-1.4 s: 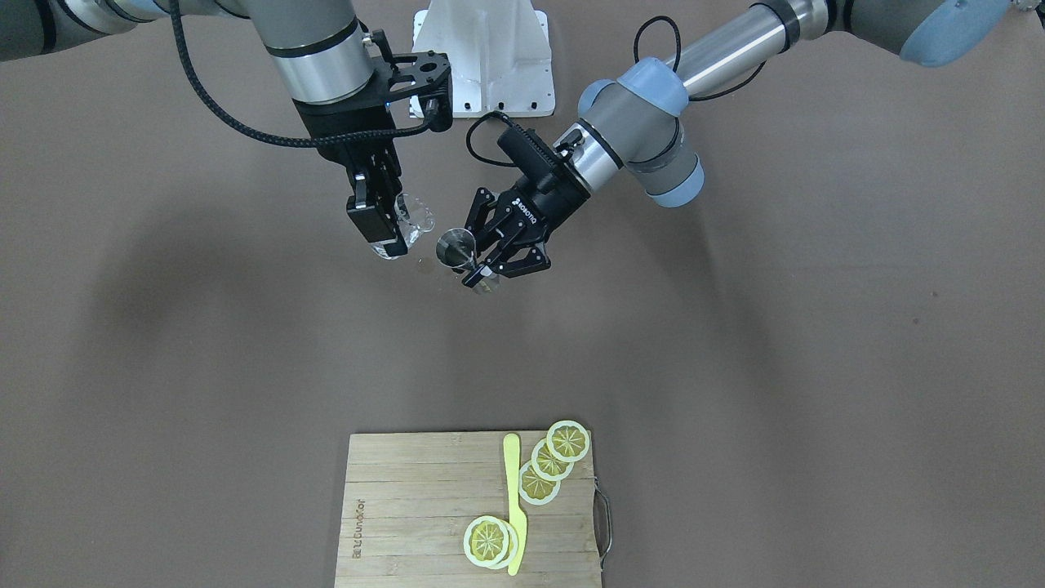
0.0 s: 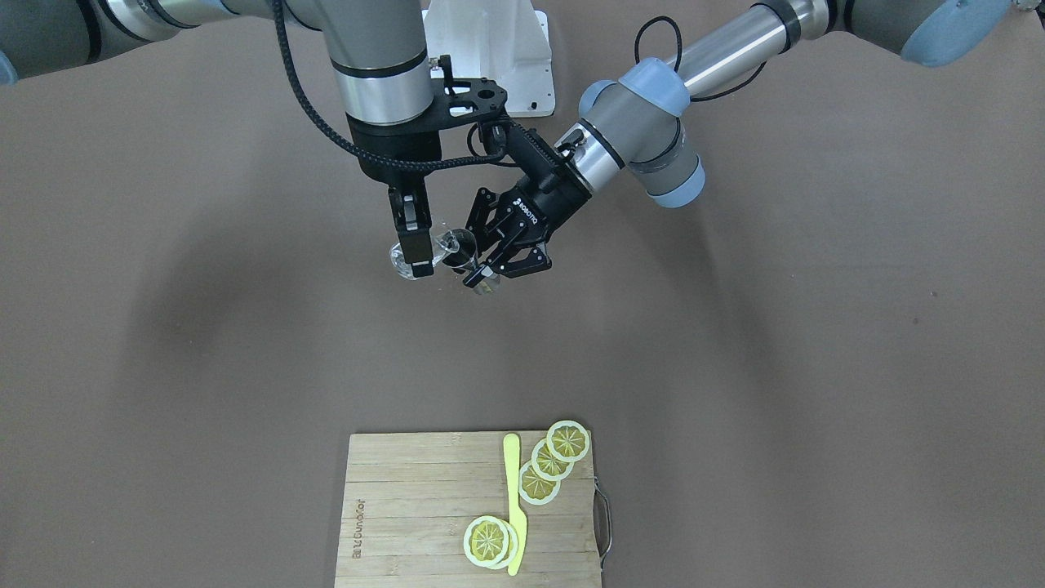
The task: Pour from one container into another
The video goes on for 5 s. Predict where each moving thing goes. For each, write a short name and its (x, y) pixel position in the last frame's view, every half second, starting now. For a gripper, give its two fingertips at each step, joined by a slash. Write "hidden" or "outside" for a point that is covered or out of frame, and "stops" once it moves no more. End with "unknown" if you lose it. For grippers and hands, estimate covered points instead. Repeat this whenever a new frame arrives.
robot's right gripper: (419, 247)/(423, 276) (410, 244)/(416, 273) (397, 247)/(407, 276) (393, 251)/(405, 279) (402, 248)/(416, 275) (410, 245)/(425, 272) stops

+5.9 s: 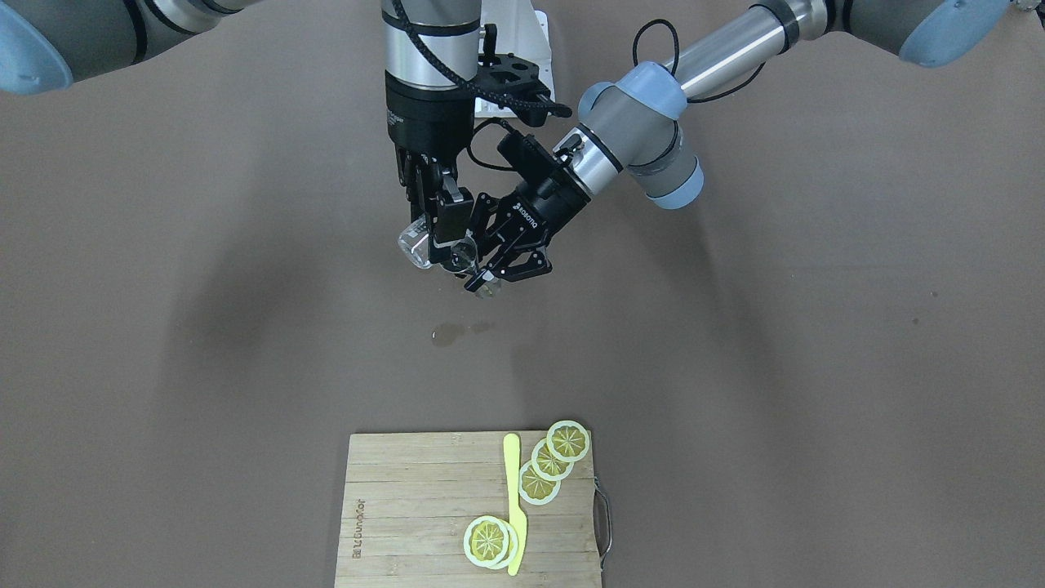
clear glass measuring cup: (429, 243) (389, 233) (349, 222) (294, 225) (231, 234) (176, 237) (138, 238) (118, 254) (99, 270) (106, 283) (123, 296)
steel jigger: (470, 265) (470, 265) (470, 266) (510, 291) (565, 326) (630, 346) (690, 346) (698, 345) (706, 345) (704, 345) (698, 345)
robot's left gripper: (468, 288)/(459, 277) (468, 288)/(459, 277) (469, 289)/(460, 278) (480, 299)/(471, 288) (542, 344)/(531, 334) (637, 377)/(624, 367) (696, 371)/(681, 362) (701, 366)/(686, 360) (704, 367)/(689, 361) (701, 367)/(687, 362) (692, 362)/(678, 357)
robot's right gripper: (423, 236)/(438, 262) (412, 226)/(426, 253) (356, 219)/(364, 246) (305, 224)/(303, 254) (240, 234)/(228, 266) (188, 239)/(168, 269) (154, 236)/(126, 264) (132, 249)/(102, 276) (123, 267)/(92, 294) (116, 282)/(88, 308) (139, 296)/(113, 323)

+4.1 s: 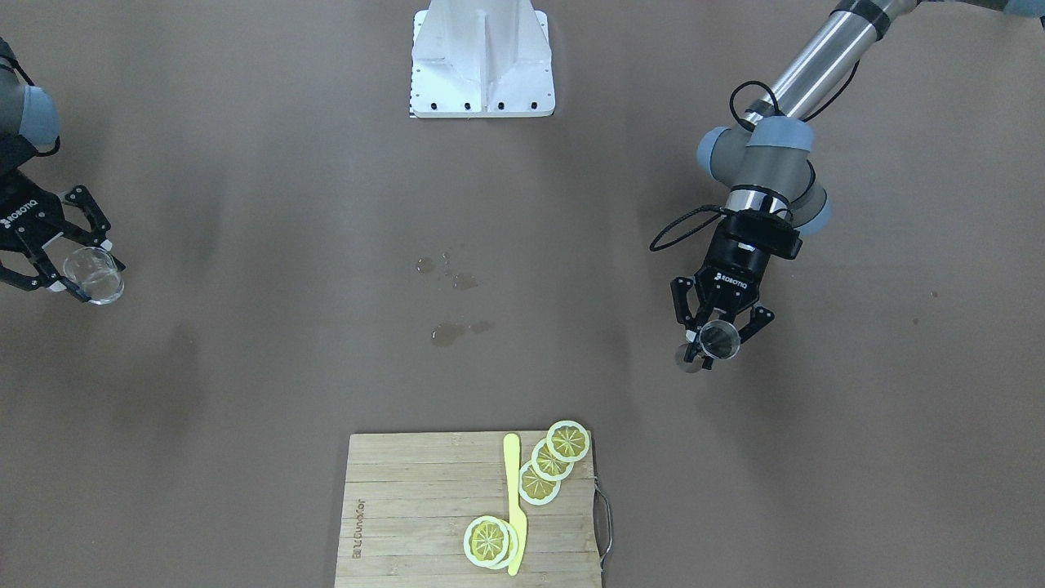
clear glass measuring cup: (93, 274) (111, 287) (129, 300) (144, 311) (149, 312) (147, 314) (145, 315) (143, 318) (141, 323) (139, 328) (142, 319)
steel jigger: (709, 345) (702, 345) (696, 345) (690, 344) stops
robot's left gripper: (705, 368)/(690, 362) (699, 365)/(684, 360) (690, 363)/(677, 358) (689, 366)/(675, 361) (685, 364)/(671, 360) stops
robot's right gripper: (120, 272)/(89, 299) (120, 285)/(91, 311) (149, 301)/(123, 328) (174, 308)/(149, 334) (177, 309)/(152, 334) (173, 311)/(147, 335) (174, 311)/(148, 335) (171, 318)/(144, 341) (177, 324)/(148, 347) (170, 331)/(138, 352) (165, 315)/(133, 335)

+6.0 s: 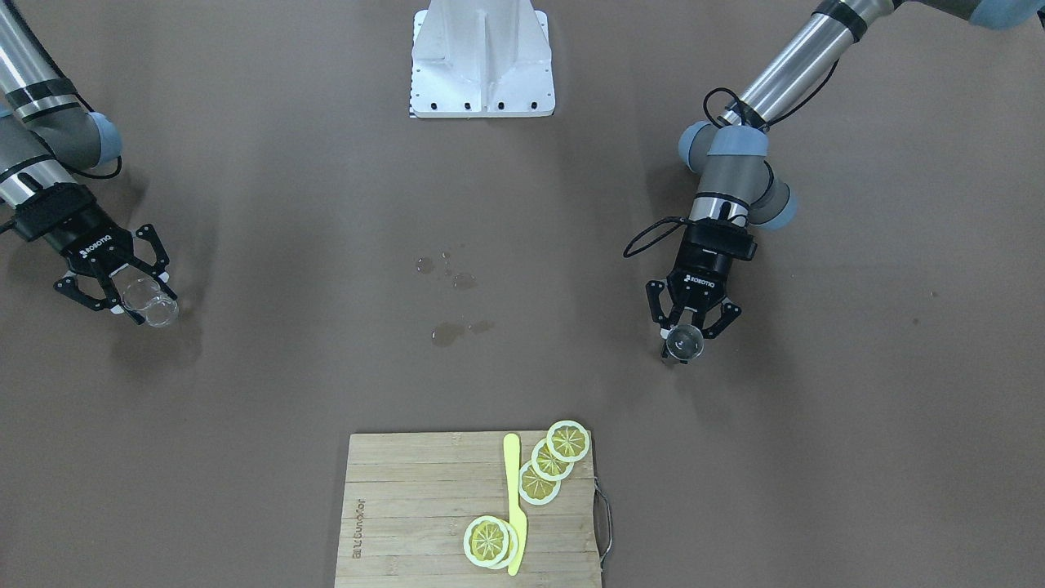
robot's left gripper: (682, 363)/(666, 358) (684, 363)/(664, 357) (683, 363)/(663, 356) (682, 361)/(666, 355) (682, 361)/(666, 355) (684, 361)/(662, 354) (685, 361)/(662, 353) (694, 360)/(655, 347) (704, 353)/(645, 333) (711, 337)/(651, 316) (737, 313)/(676, 290)

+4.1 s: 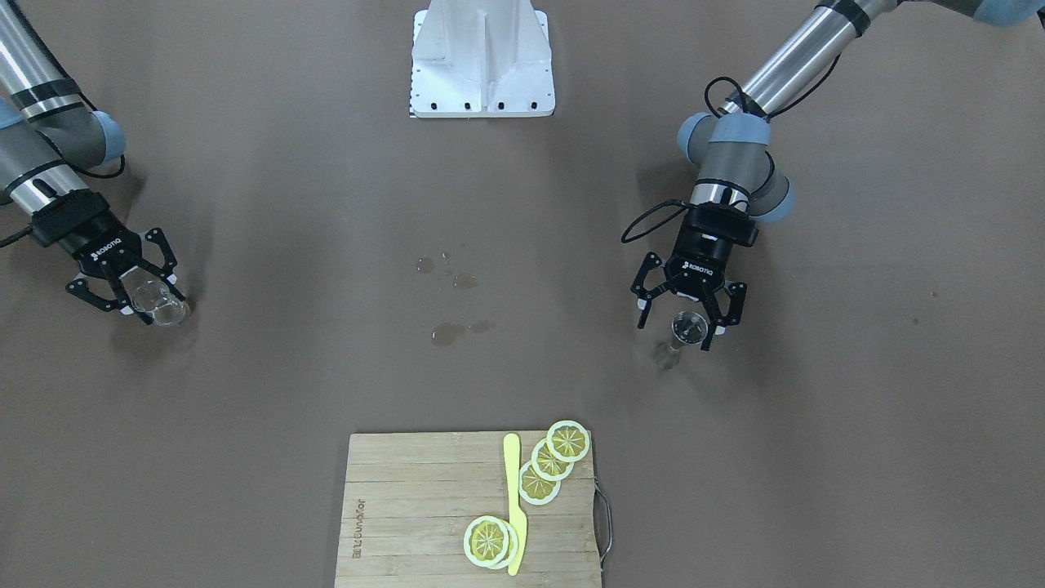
robot's left gripper: (703, 349)/(644, 328) (715, 332)/(656, 311) (750, 301)/(688, 279) (775, 281)/(707, 261) (828, 274)/(751, 259) (899, 293)/(827, 270) (964, 278)/(899, 263) (992, 262)/(931, 259) (992, 253)/(937, 256) (1032, 242)/(979, 244) outside
robot's right gripper: (180, 302)/(152, 322) (180, 303)/(151, 323) (187, 293)/(136, 327) (188, 290)/(133, 327) (154, 300)/(94, 338) (102, 310)/(35, 351) (84, 307)/(13, 347) (3, 311)/outside outside outside outside

